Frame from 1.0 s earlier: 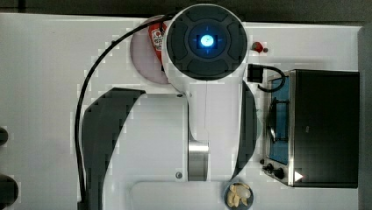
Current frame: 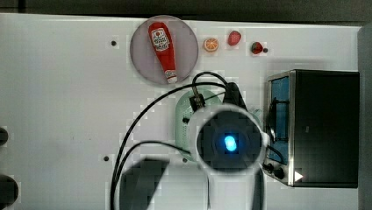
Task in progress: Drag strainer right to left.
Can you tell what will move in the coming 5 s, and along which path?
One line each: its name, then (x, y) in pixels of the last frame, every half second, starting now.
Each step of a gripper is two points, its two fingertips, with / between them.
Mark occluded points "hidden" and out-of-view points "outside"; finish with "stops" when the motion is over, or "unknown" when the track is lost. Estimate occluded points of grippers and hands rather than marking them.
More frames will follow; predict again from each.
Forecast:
green oval strainer: (199, 124) (199, 124) (199, 124) (198, 124) (185, 124) (159, 126) (136, 122) (121, 124) (104, 126) (82, 129) (69, 131)
gripper: (210, 142)/(197, 108) (197, 155)/(193, 129) (187, 141)/(185, 117) (185, 141)/(183, 117) (167, 141)/(165, 118) (148, 142)/(146, 119) (117, 136)/(114, 113) (105, 143)/(104, 120) (86, 134)/(87, 110) (63, 137)/(64, 113) (52, 144)/(52, 120)

